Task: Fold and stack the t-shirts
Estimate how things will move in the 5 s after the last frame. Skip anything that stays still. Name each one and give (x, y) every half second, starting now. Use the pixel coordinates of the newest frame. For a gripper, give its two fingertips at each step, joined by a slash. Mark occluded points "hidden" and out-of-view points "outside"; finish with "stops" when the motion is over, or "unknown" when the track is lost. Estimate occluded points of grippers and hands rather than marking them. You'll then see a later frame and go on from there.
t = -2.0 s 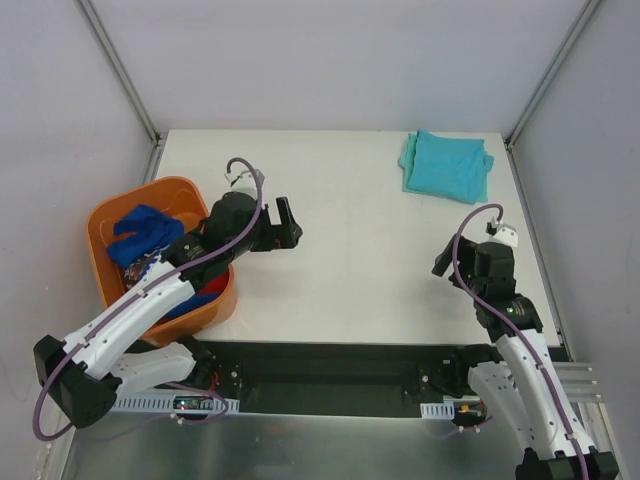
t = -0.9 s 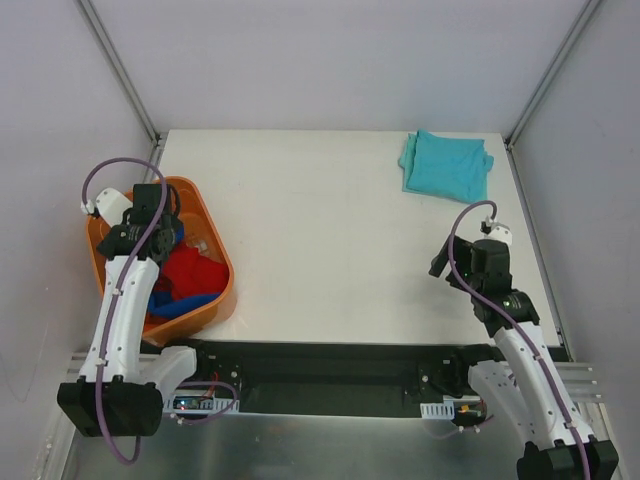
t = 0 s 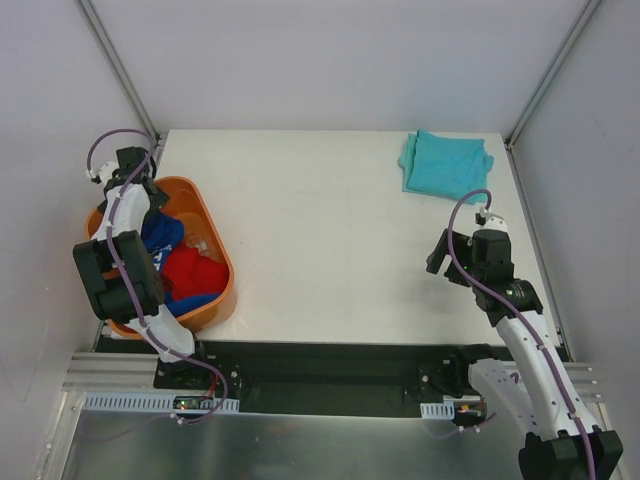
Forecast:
blue printed t-shirt: (160, 260) (161, 258) (153, 218) (250, 192) (312, 219) (337, 233) (330, 265) (320, 271) (308, 274) (302, 275) (307, 267)
robot's left gripper: (134, 230)/(155, 209) (153, 215)/(153, 215) (151, 108)/(151, 108) (319, 43)/(319, 43) (422, 99)/(422, 99) (407, 127)/(407, 127) (305, 199)/(306, 199) (260, 229)/(260, 229) (234, 233)/(234, 233) (232, 233)/(233, 233) (229, 230)/(229, 230)
robot's right gripper: (429, 259)/(462, 269) (426, 259)/(458, 269) (423, 261)/(454, 268) (423, 265)/(454, 271) (424, 265)/(455, 271) (375, 266)/(399, 270) (376, 263)/(407, 267) (379, 269)/(410, 278) (376, 262)/(408, 272) (352, 270)/(366, 275) (366, 266)/(366, 266)

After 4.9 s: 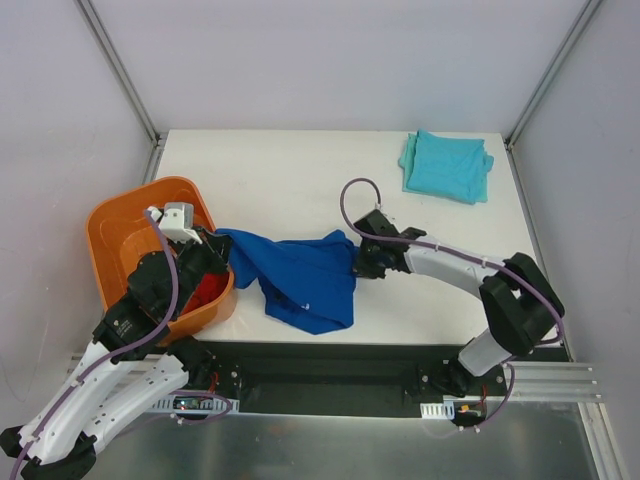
blue printed t-shirt: (300, 275) (330, 243) (383, 262) (386, 256) (367, 253) (363, 260) (363, 260) (365, 247) (364, 241) (364, 238) (371, 233)
robot's left gripper: (231, 232)/(232, 232) (223, 202)/(223, 202) (219, 214)/(219, 215) (276, 140)/(276, 140) (264, 195)/(295, 189) (285, 233)/(317, 231) (276, 252)/(308, 248) (278, 236)/(308, 229) (285, 218)/(313, 212) (280, 241)/(311, 237) (268, 261)/(300, 253)
robot's right gripper: (355, 273)/(355, 273) (428, 215)/(428, 215) (579, 208)/(579, 208) (511, 107)/(511, 107) (398, 173)/(430, 171) (401, 231)/(435, 234) (392, 255)/(423, 258) (400, 227)/(430, 231) (406, 210)/(436, 209) (409, 283)/(442, 290) (432, 270)/(462, 284)

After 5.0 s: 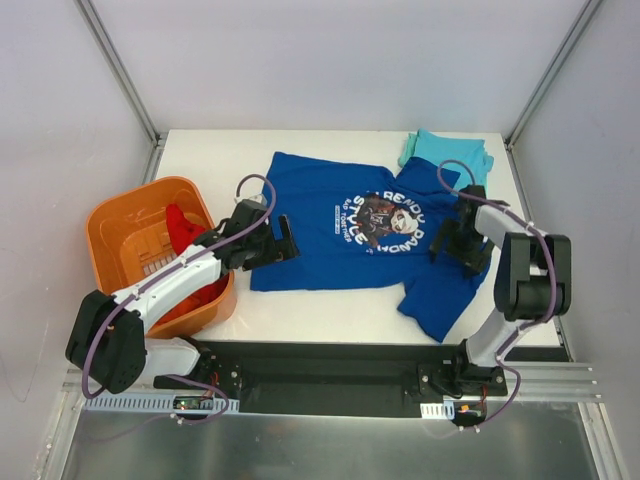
blue printed t-shirt: (372, 232) (374, 232) (374, 232) (376, 232) (376, 232) (376, 232) (376, 232) (375, 238) (376, 245) (375, 250) (370, 257)
robot's left gripper: (268, 261)/(300, 253) (263, 285)/(290, 275) (251, 294)/(267, 286) (266, 288)/(267, 288) (261, 278)/(261, 278) (258, 273)/(258, 273) (256, 272)/(257, 272) (250, 258)/(250, 258) (245, 261)/(246, 261) (241, 251)/(241, 251) (250, 275)/(250, 275)
robot's right gripper: (436, 261)/(466, 275) (441, 248)/(473, 263) (439, 261)/(472, 276) (435, 292)/(469, 306) (423, 320)/(457, 336) (422, 323)/(445, 337) (434, 327)/(434, 327) (482, 284)/(482, 284) (502, 302)/(502, 302) (507, 295)/(507, 295) (470, 312)/(471, 313)

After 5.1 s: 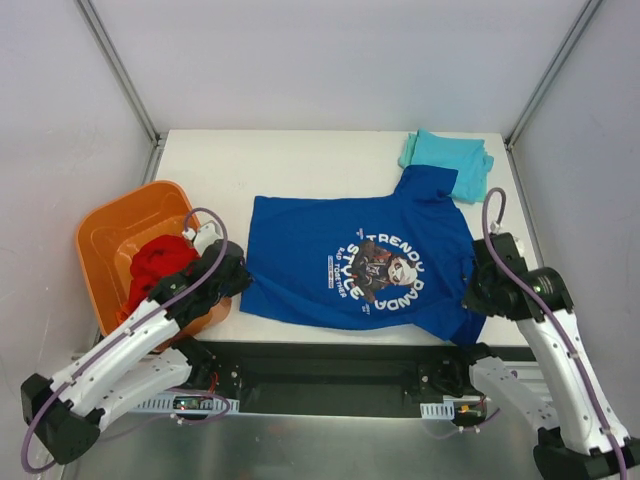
blue printed t-shirt: (368, 259) (367, 253) (366, 249) (365, 246) (365, 246) (365, 246) (365, 246) (367, 245) (367, 245) stops
robot's left gripper: (249, 273)/(249, 273) (247, 257)/(247, 257) (249, 252)/(250, 252) (240, 250)/(241, 249) (237, 245)/(268, 229) (273, 269)/(305, 259) (269, 284)/(300, 274) (267, 279)/(298, 269) stops
robot's right gripper: (470, 304)/(471, 304) (456, 257)/(457, 257) (440, 231)/(441, 231) (447, 226)/(448, 226) (424, 222)/(457, 223) (465, 288)/(491, 310) (456, 286)/(473, 303) (466, 288)/(476, 296) (470, 292)/(470, 292) (489, 274)/(489, 274) (476, 270)/(505, 280)

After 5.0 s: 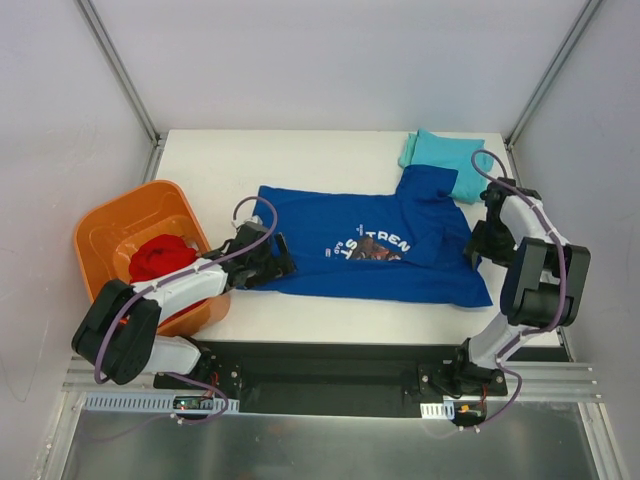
blue printed t-shirt: (372, 244) (369, 245) (368, 249) (366, 269) (366, 273) (365, 272) stops
robot's left gripper: (266, 280)/(295, 269) (274, 272)/(304, 263) (278, 279)/(307, 269) (274, 304)/(303, 294) (276, 284)/(307, 279) (274, 267)/(306, 262) (271, 267)/(303, 262) (266, 267)/(299, 262) (267, 255)/(300, 249) (269, 244)/(302, 236) (265, 233)/(297, 224)
robot's right gripper: (475, 268)/(506, 279) (435, 251)/(462, 269) (429, 268)/(452, 290) (439, 285)/(460, 311) (427, 274)/(455, 292) (412, 285)/(441, 301) (394, 261)/(424, 274) (366, 231)/(393, 243) (380, 230)/(411, 242) (414, 269)/(444, 284) (438, 279)/(461, 304)

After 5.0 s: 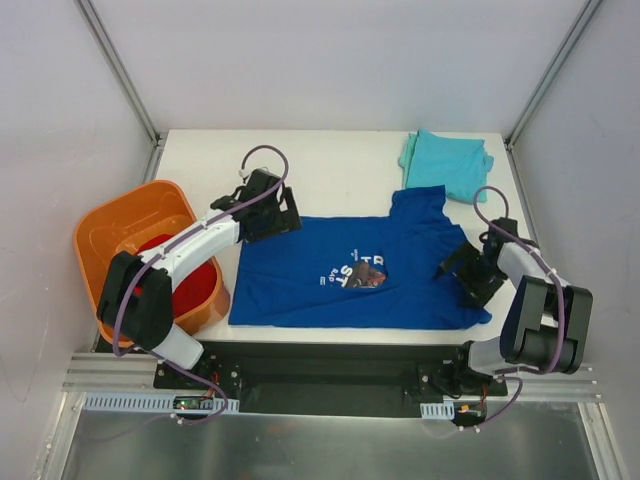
blue printed t-shirt: (362, 269) (364, 270) (364, 270) (364, 270) (364, 270) (364, 270) (364, 270) (364, 270) (364, 272) (362, 282) (361, 288)
robot's left gripper: (266, 235)/(298, 226) (257, 214)/(286, 207) (248, 208)/(268, 203) (254, 213)/(260, 212) (255, 217)/(255, 217) (258, 213)/(259, 213) (258, 213)/(258, 213) (258, 215)/(259, 215) (256, 223)/(257, 222) (249, 243)/(250, 243) (245, 257)/(245, 257)
robot's right gripper: (436, 279)/(460, 303) (446, 253)/(472, 275) (449, 241)/(477, 262) (448, 243)/(476, 264) (445, 212)/(476, 228) (438, 172)/(459, 180) (436, 188)/(447, 192) (440, 200)/(440, 200) (446, 203)/(446, 203) (465, 240)/(465, 240) (481, 273)/(481, 273)

